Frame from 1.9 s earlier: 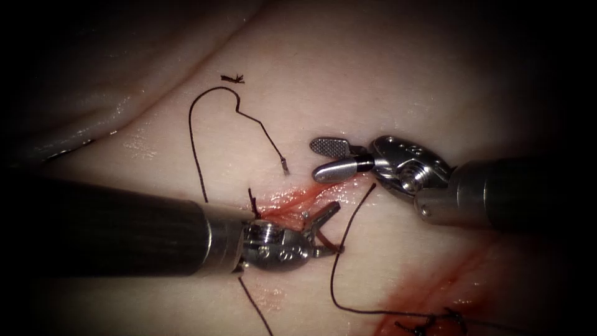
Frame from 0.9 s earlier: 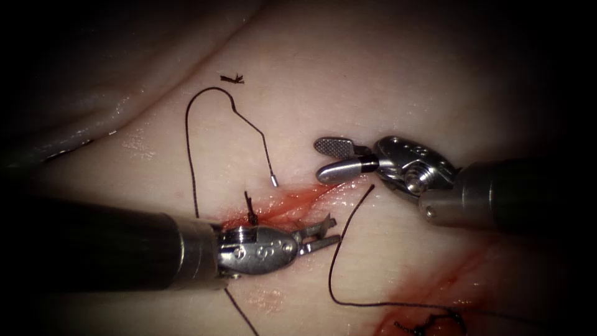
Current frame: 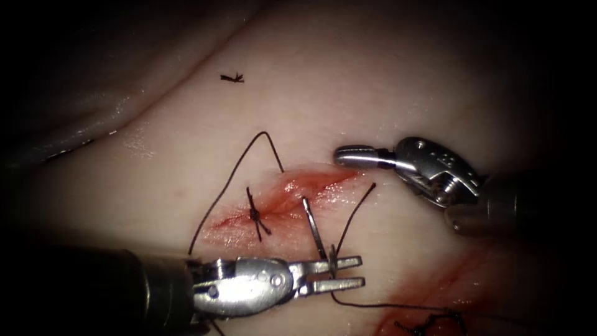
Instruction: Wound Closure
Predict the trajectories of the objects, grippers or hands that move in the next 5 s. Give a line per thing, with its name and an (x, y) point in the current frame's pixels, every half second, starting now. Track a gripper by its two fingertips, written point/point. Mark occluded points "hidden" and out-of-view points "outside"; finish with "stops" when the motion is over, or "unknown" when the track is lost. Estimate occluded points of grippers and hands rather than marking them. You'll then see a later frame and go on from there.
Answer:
curved metal suture needle: (321, 244) (309, 192) (303, 183) (318, 200) (328, 211) (335, 220) (335, 221) (335, 210) (328, 212) (329, 209) (325, 210)
black suture thread on needle: (205, 222) (235, 207) (252, 194) (256, 191) stops
left gripper: (361, 261)/(364, 282) (357, 213)/(359, 236) (353, 208)/(354, 229) (363, 226)/(362, 244) (367, 236)/(365, 252) (372, 245)/(368, 262) (363, 243)/(358, 272) (328, 219)/(325, 280) (300, 222)/(302, 231) (286, 227)/(288, 235) (289, 216)/(291, 223)
right gripper: (335, 152)/(335, 160) (343, 141)/(346, 164) (350, 140)/(355, 162) (325, 163)/(331, 183) (311, 179)/(319, 199) (304, 186)/(313, 205) (304, 191)/(307, 199) (309, 168)/(312, 179) (304, 164)/(306, 178) (305, 160)/(308, 174) (301, 160)/(302, 175)

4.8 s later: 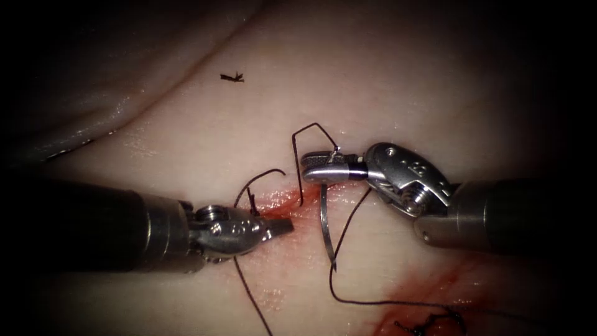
curved metal suture needle: (326, 210) (323, 211) (317, 212) (302, 199) (287, 192) (287, 197) (288, 197) (288, 192) (288, 191) stops
black suture thread on needle: (260, 189) (258, 189) (256, 190) (252, 191) stops
black suture thread strand: (371, 302) (369, 301) (368, 300) (375, 295) (383, 288) (384, 288) (383, 290) (381, 293) (381, 293) (379, 297) (378, 300)
left gripper: (290, 221)/(293, 229) (288, 208)/(288, 215) (284, 205)/(284, 213) (282, 206)/(280, 223) (282, 206)/(280, 230) (284, 216)/(284, 229) (294, 231)/(297, 239) (292, 238)/(295, 245) (302, 255)/(305, 264) stops
right gripper: (301, 160)/(303, 175) (299, 160)/(301, 175) (294, 162)/(296, 177) (284, 146)/(285, 161) (272, 137)/(271, 154) (271, 142)/(269, 160) (272, 144)/(271, 162) (269, 141)/(269, 160) stops

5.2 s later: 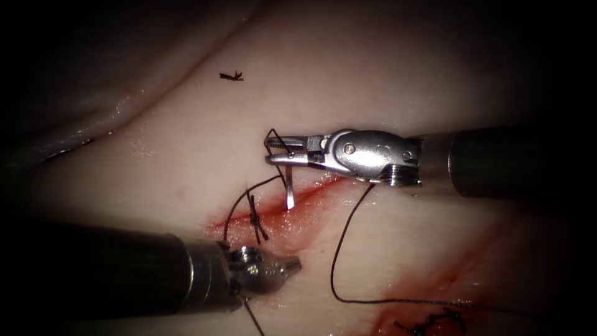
curved metal suture needle: (290, 188) (291, 187) (292, 191) (295, 195) (295, 201) (298, 217) (302, 241) (308, 251) (313, 256) (316, 273) (310, 250)
black suture thread on needle: (248, 194) (248, 194) (247, 195) (247, 195) (247, 197) (247, 203) (247, 215) (249, 219) (250, 223) (250, 217) (244, 201)
black suture thread strand: (378, 301) (378, 301) (378, 304) (378, 309) (378, 314) (381, 320) (374, 326) (377, 328) (389, 329) (396, 326) (396, 297)
left gripper: (298, 259)/(301, 268) (296, 259)/(299, 268) (296, 260)/(300, 269) (298, 261)/(301, 269) (297, 264)/(300, 272) (296, 271)/(298, 277) (293, 279)/(295, 286) (292, 282)/(294, 289) (293, 287)/(295, 293) (286, 279)/(288, 287) (290, 266)/(293, 275)
right gripper: (266, 141)/(266, 160) (263, 145)/(264, 163) (262, 150)/(263, 167) (267, 152)/(267, 167) (267, 157)/(268, 172) (270, 174)/(271, 189) (267, 206)/(271, 222) (272, 220)/(277, 235) (278, 230)/(282, 243) (289, 258)/(292, 265) (282, 226)/(289, 238)

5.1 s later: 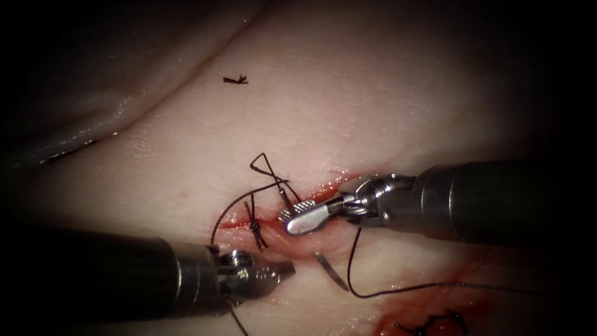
curved metal suture needle: (309, 243) (308, 232) (307, 222) (306, 220) (305, 217) (304, 231) (327, 270) (343, 317) (323, 281) (317, 285) (311, 289)
black suture thread on needle: (243, 198) (243, 196) (243, 194) (243, 193) (243, 193) (243, 201) (243, 223) (265, 238) (263, 239) (271, 246) (280, 253)
black suture thread strand: (396, 290) (396, 278) (396, 266) (394, 265) (394, 260) (396, 274) (396, 272) (392, 267) (390, 269) (381, 282) (371, 295)
left gripper: (291, 263)/(295, 273) (301, 251)/(307, 271) (311, 239)/(319, 269) (316, 238)/(325, 267) (322, 228)/(327, 259) (327, 253)/(330, 267) (338, 285)/(342, 301) outside (337, 325)/(340, 335) outside outside
right gripper: (279, 217)/(287, 230) (293, 197)/(303, 212) (308, 178)/(319, 194) (309, 175)/(319, 192) (308, 176)/(318, 194) (310, 176)/(321, 193) (311, 176)/(322, 196) (315, 169)/(327, 202) (312, 188)/(320, 231) (307, 221)/(313, 251) (303, 253)/(306, 272)

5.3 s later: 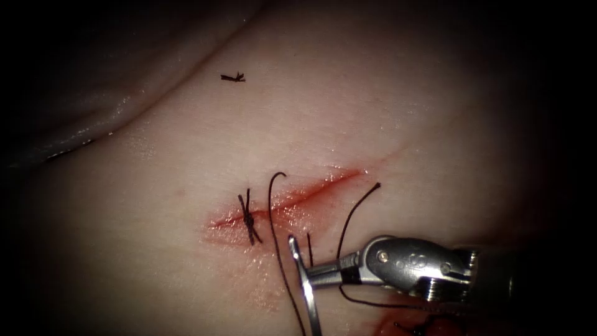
curved metal suture needle: (308, 291) (236, 283) (164, 274) (160, 274) (162, 274) (161, 273) (162, 274) (166, 275) (181, 278) (169, 276) (145, 270)
black suture thread on needle: (285, 257) (273, 259) (262, 261) (261, 261) (258, 263) (254, 266) (256, 263) (263, 263) (283, 273) (281, 277) (266, 277)
black suture thread strand: (366, 302) (358, 294) (351, 286) (342, 268) (332, 261) (322, 257) (318, 253) (314, 256) (309, 288) (312, 298) (319, 296)
left gripper: outside outside (165, 322)/(176, 335) (177, 323)/(187, 335) (179, 321)/(189, 335) (177, 319)/(188, 335) (179, 321)/(190, 335) (183, 324)/(193, 335) (197, 327)/(205, 335) (185, 323)/(194, 333) (160, 316)/(171, 328)
right gripper: (300, 273)/(302, 284) (302, 258)/(302, 296) (304, 244)/(301, 308) (309, 212)/(303, 271) (304, 209)/(297, 260) (295, 215)/(290, 259) (292, 221)/(289, 245) (292, 237)/(291, 244) (304, 291)/(303, 298) (318, 296)/(316, 315) (339, 269)/(332, 307)

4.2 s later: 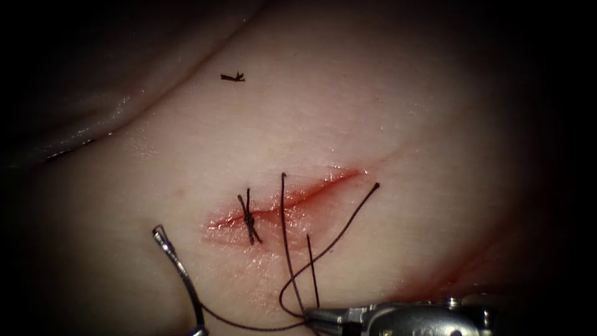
curved metal suture needle: (186, 279) (161, 274) (137, 269) (117, 264) (124, 261) (127, 260) (133, 262) (135, 263) (135, 264) (135, 265) (151, 272)
black suture thread on needle: (291, 278) (276, 277) (260, 276) (247, 273) (246, 266) (246, 264) (248, 263) (245, 263) (245, 264) (246, 259) (263, 257)
black suture thread strand: (308, 299) (314, 297) (321, 295) (330, 290) (343, 271) (341, 260) (327, 245) (311, 240) (301, 251) (283, 247) (277, 256)
left gripper: (202, 329)/(210, 335) (177, 321)/(186, 331) (151, 313)/(163, 326) (130, 306)/(145, 322) (137, 303)/(152, 320) (140, 303)/(155, 319) (148, 306)/(163, 322) (150, 308)/(165, 324) (150, 309)/(164, 325) (149, 311)/(164, 326) (168, 320)/(179, 332)
right gripper: (305, 314)/(305, 321) (325, 287)/(321, 313) (345, 260)/(337, 304) (366, 235)/(354, 294) (378, 234)/(380, 277) (372, 234)/(383, 260) (356, 210)/(350, 239) (343, 198)/(326, 236) (328, 202)/(313, 246) (301, 208)/(287, 247) (307, 246)/(305, 253)

